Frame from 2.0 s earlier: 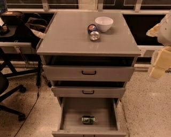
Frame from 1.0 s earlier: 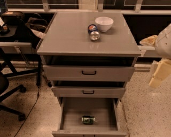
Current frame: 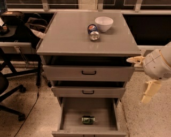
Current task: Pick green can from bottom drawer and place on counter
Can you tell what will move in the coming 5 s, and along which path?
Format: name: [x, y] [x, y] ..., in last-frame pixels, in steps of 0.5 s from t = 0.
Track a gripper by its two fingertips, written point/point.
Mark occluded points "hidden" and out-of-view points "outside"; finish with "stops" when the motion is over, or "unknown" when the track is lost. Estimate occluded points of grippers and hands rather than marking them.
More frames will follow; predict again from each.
robot gripper: [127, 60]/[143, 103] [121, 66]/[132, 106] [118, 72]/[123, 109] [114, 78]/[116, 113] [112, 81]/[113, 114] [109, 84]/[110, 116] [103, 88]/[105, 118] [101, 90]/[102, 120] [100, 90]/[101, 120] [99, 93]/[100, 122] [97, 94]/[98, 122]

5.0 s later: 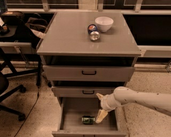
robot gripper: [97, 94]/[98, 122] [95, 97]/[96, 124] [94, 97]/[95, 124] [93, 99]/[92, 125] [92, 99]/[90, 124] [90, 99]/[88, 124] [91, 101]/[87, 124] [92, 103]/[88, 126] [92, 105]/[88, 127] stops

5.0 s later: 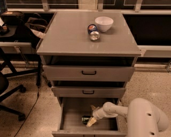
green can: [88, 120] [88, 120] [88, 120] [88, 120] [88, 120] [88, 120] [88, 120] [87, 119] [87, 117] [88, 115] [90, 112]
robot gripper: [91, 106]/[88, 126] [91, 107]/[87, 126] [91, 108]/[87, 127] [92, 109]/[88, 127] [91, 112]/[87, 125] [89, 114]/[87, 122] [89, 114]/[87, 122] [88, 113]/[87, 121] [88, 112]/[87, 121] [89, 109]/[88, 118] [91, 107]/[90, 115]

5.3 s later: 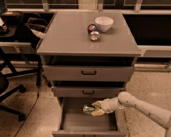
green can: [91, 110] [92, 110] [93, 109] [94, 106] [96, 101] [98, 96] [99, 94] [102, 86] [104, 77] [103, 67] [102, 56]
robot gripper: [92, 105]/[91, 114] [93, 104]/[92, 114] [93, 102]/[93, 113] [95, 99]/[95, 110] [96, 94]/[96, 106] [98, 89]/[98, 101] [99, 86]/[99, 100] [101, 78]/[102, 93] [103, 68]/[103, 84] [102, 59]/[102, 75] [102, 47]/[100, 63]

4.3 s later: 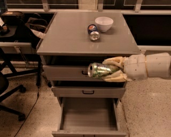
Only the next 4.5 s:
green can: [104, 71] [102, 60] [102, 55] [103, 53] [104, 50] [105, 47] [106, 45] stops
robot gripper: [103, 63]/[102, 78] [102, 51]/[100, 67] [103, 46]/[100, 62] [104, 45]/[101, 59] [106, 43]/[102, 55] [107, 40]/[105, 52] [108, 39]/[105, 49] [108, 38]/[105, 48] [108, 37]/[105, 49] [109, 36]/[105, 50]

